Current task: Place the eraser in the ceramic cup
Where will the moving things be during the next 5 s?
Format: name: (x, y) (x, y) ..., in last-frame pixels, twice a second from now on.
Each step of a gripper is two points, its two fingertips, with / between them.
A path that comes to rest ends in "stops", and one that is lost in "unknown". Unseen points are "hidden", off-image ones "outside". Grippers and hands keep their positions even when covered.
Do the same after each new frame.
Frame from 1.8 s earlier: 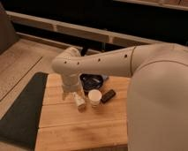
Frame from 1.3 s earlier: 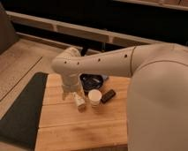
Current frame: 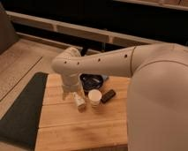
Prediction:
robot's right gripper: (66, 100)/(84, 98) (68, 95)/(86, 94) (84, 80)/(102, 82) (88, 78)/(106, 81) (112, 74)/(127, 84) (117, 75)/(131, 86) (118, 83)/(132, 93) (117, 91)/(130, 101) (115, 95)/(127, 103) (111, 93)/(123, 101) (111, 94)/(123, 101)

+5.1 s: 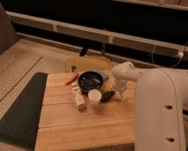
black eraser: (107, 96) (107, 95) (108, 95) (106, 93) (105, 94) (108, 95) (116, 87) (112, 83) (103, 88) (103, 88) (97, 85)
robot's right gripper: (111, 93)/(123, 101) (109, 90)/(121, 98) (109, 89)/(121, 97) (107, 91)/(120, 98) (105, 91)/(115, 96) (110, 93)/(112, 94) (120, 85)/(121, 85) (113, 78)/(114, 78) (105, 82)/(106, 83) (104, 80)/(105, 81) (99, 78)/(100, 79)

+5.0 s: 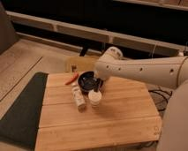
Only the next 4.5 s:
black eraser: (97, 85) (96, 86) (94, 88) (93, 89) (94, 90) (95, 91) (94, 92) (93, 92) stops
robot's right gripper: (99, 78)/(100, 79) (97, 81)/(98, 81) (95, 82)/(96, 82) (93, 83)/(95, 83) (94, 83)/(95, 83) (95, 84)/(96, 84) (95, 86)/(96, 86) (92, 86)/(96, 86) (86, 86)/(101, 86) (85, 86)/(104, 86)

